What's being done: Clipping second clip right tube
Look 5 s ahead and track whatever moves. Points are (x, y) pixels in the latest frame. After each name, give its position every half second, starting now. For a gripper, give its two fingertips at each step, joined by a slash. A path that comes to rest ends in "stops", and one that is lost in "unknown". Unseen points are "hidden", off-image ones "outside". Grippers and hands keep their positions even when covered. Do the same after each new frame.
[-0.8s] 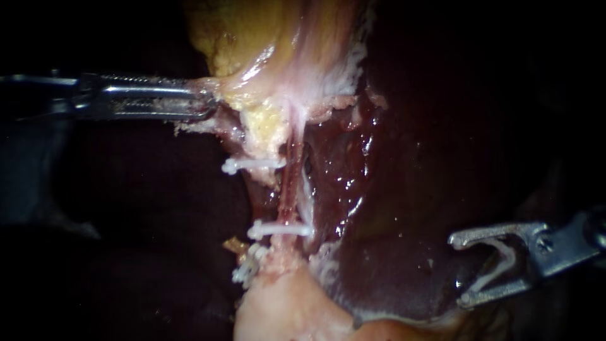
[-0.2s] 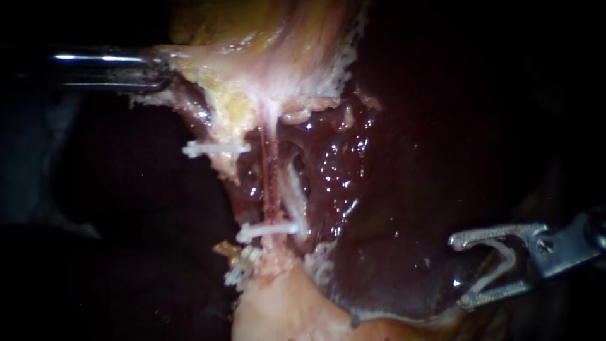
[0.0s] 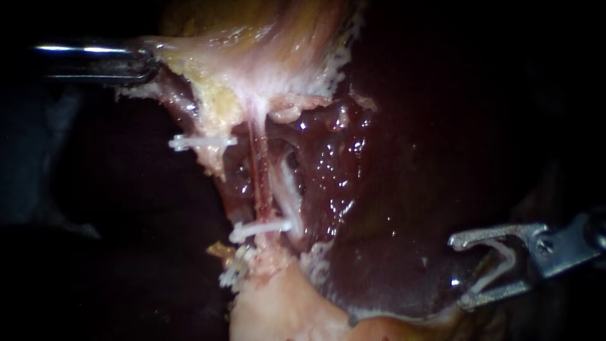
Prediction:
white surgical clip: (490, 268) (439, 247) (383, 224) (329, 205) (296, 203) (270, 210) (258, 233) (248, 261) (241, 265) (239, 260) (239, 257)
thin red tube: (261, 173) (263, 173) (263, 173) (263, 173) (263, 173) (261, 173) (256, 184) (250, 196) stops
right gripper: (452, 241)/(460, 303) (403, 219)/(405, 282) (352, 198)/(347, 255) (304, 185)/(293, 233) (272, 185)/(259, 231) (246, 191)/(233, 236) (228, 214)/(220, 261) (212, 241)/(210, 292) (204, 251)/(205, 293) (201, 254)/(202, 280) (201, 255)/(202, 269)

